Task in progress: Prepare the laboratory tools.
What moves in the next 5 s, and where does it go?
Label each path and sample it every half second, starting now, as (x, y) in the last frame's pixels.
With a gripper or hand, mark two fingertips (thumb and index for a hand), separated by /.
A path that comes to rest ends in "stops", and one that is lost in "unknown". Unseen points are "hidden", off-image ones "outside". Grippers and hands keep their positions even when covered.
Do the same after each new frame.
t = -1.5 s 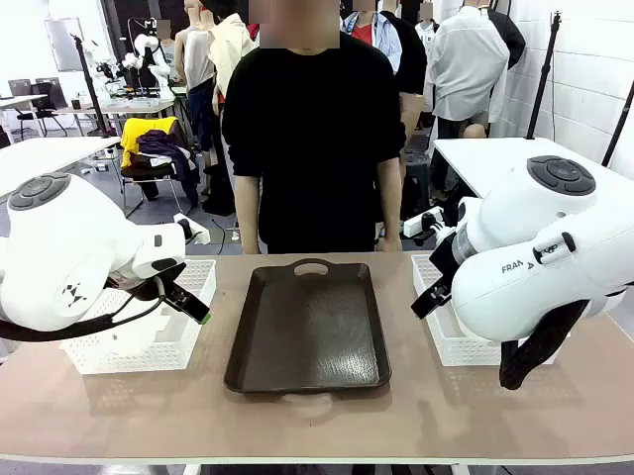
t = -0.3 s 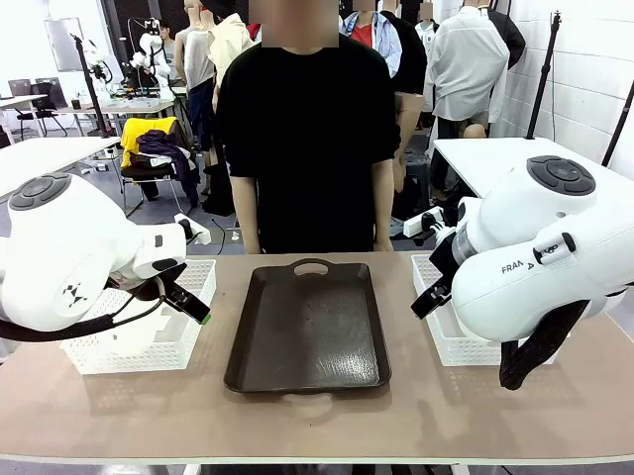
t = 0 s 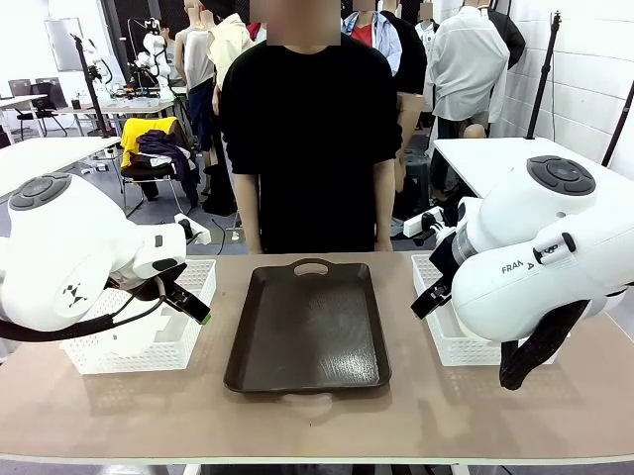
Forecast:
hand on the right: (375, 259)/(381, 274) (377, 259)/(382, 274) (378, 259)/(383, 274) (380, 259)/(385, 274) (378, 259)/(383, 274) (378, 259)/(383, 274) (399, 247)/(408, 254) (437, 217)/(449, 216) (422, 220)/(441, 242) (419, 220)/(435, 243) (416, 219)/(433, 243)
robot's left gripper: (206, 320)/(175, 300) (205, 304)/(172, 287) (199, 259)/(167, 256) (158, 233)/(145, 251) (124, 243)/(129, 272) (92, 253)/(101, 286) (101, 256)/(107, 287) (95, 257)/(102, 289) stops
robot's right gripper: (451, 291)/(418, 314) (452, 276)/(418, 298) (475, 243)/(440, 250) (488, 256)/(464, 243) (487, 265)/(477, 235) (489, 281)/(477, 250) stops

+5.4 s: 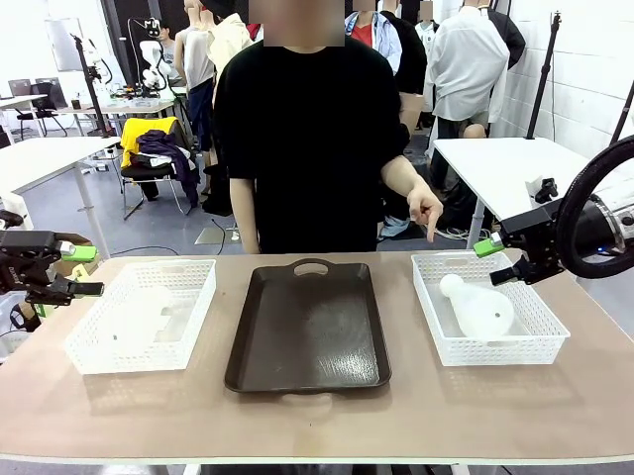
hand on the right: (414, 219)/(430, 241) (415, 218)/(431, 238) (414, 217)/(430, 238) (415, 218)/(431, 238) (408, 223)/(420, 238) (401, 228)/(409, 237) (394, 238)/(399, 246) (384, 255)/(389, 269) stops
robot's right gripper: (492, 282)/(478, 253) (507, 242)/(475, 231) (489, 250)/(450, 259) (485, 263)/(447, 275) (481, 275)/(444, 284) (479, 286)/(443, 293) (477, 289)/(443, 296) (468, 295)/(447, 300) stops

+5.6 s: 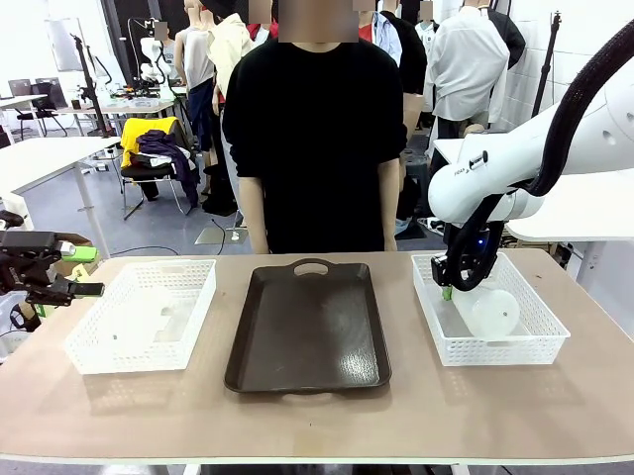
translucent white conical flask: (485, 308) (486, 303) (487, 299) (488, 294) (499, 273) (505, 264) (508, 261) (509, 260) (509, 260) (488, 254) (428, 245)
hand on the left: (270, 262)/(265, 277) (270, 261)/(265, 276) (270, 260)/(265, 275) (269, 258)/(265, 274) (274, 255)/(268, 271) (281, 249)/(276, 263) (290, 239)/(286, 252) (292, 239)/(287, 254) (290, 245)/(282, 264) (287, 242)/(277, 261) (283, 246)/(273, 262)
robot's right gripper: (467, 295)/(447, 298) (467, 295)/(447, 298) (467, 295)/(447, 298) (470, 281)/(449, 283) (479, 259)/(457, 261) (487, 239)/(464, 241) (487, 240)/(465, 242) (487, 240)/(465, 242) (487, 240)/(464, 242) (472, 233)/(450, 236) (400, 217)/(379, 222)

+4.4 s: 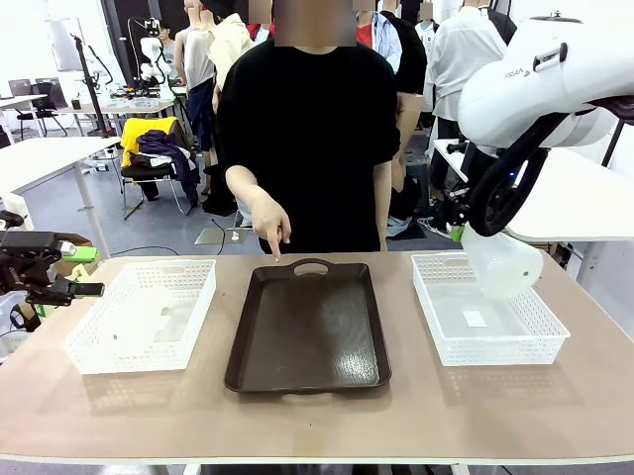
translucent white conical flask: (499, 257) (441, 238) (375, 271) (353, 303) stops
hand on the left: (287, 241)/(277, 260) (286, 244)/(276, 263) (270, 250)/(262, 255) (248, 200)/(222, 173) (270, 176)/(238, 129) (265, 182)/(232, 137) (261, 181)/(231, 136) (258, 197)/(240, 145) (234, 218)/(216, 196) (241, 212)/(236, 223) (251, 221)/(225, 254)
robot's right gripper: (480, 236)/(457, 239) (416, 215)/(395, 220) (350, 249)/(331, 259) (330, 280)/(312, 289) stops

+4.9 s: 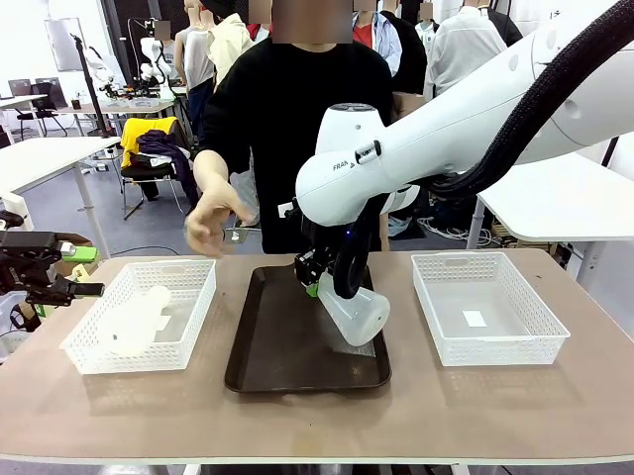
translucent white conical flask: (352, 306) (352, 306) (352, 306) (349, 302) (333, 281) (310, 252) (293, 239) (293, 243) (289, 250) (284, 259) (294, 262)
hand on the left: (252, 219)/(225, 252) (250, 230)/(224, 260) (251, 239)/(226, 261) (264, 235)/(249, 249) (271, 241)/(264, 253) (270, 254)/(263, 267) (269, 252)/(263, 265) outside outside outside outside
hand on the right: outside outside outside (382, 257)/(387, 272) (382, 256)/(388, 271) (381, 251)/(386, 265) (374, 237)/(377, 248) outside outside outside outside
robot's right gripper: (329, 284)/(311, 293) (329, 284)/(311, 293) (329, 284)/(311, 293) (329, 284)/(311, 293) (310, 251)/(294, 259) (279, 220)/(268, 230) (275, 215)/(273, 230) (265, 210)/(262, 225) (264, 218)/(264, 233) (268, 227)/(267, 240) (284, 234)/(282, 245)

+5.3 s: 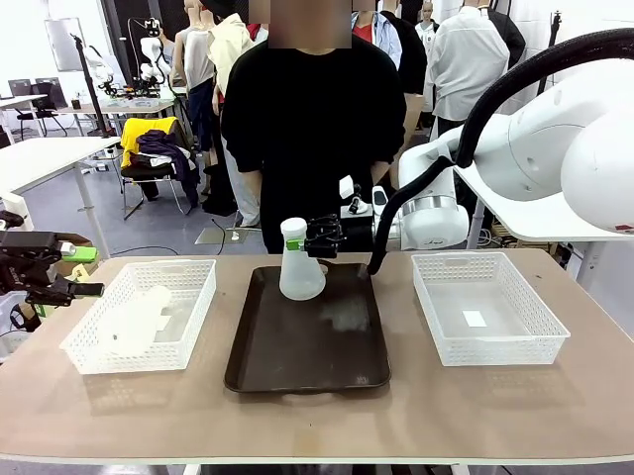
robot's right gripper: (289, 232)/(286, 243) (291, 236)/(288, 247) (294, 234)/(289, 250) (298, 231)/(292, 251) (300, 237)/(294, 256) (300, 236)/(294, 255) (308, 233)/(301, 252) (343, 223)/(333, 241) (383, 214)/(367, 234) (403, 214)/(382, 232) (402, 215)/(381, 234)

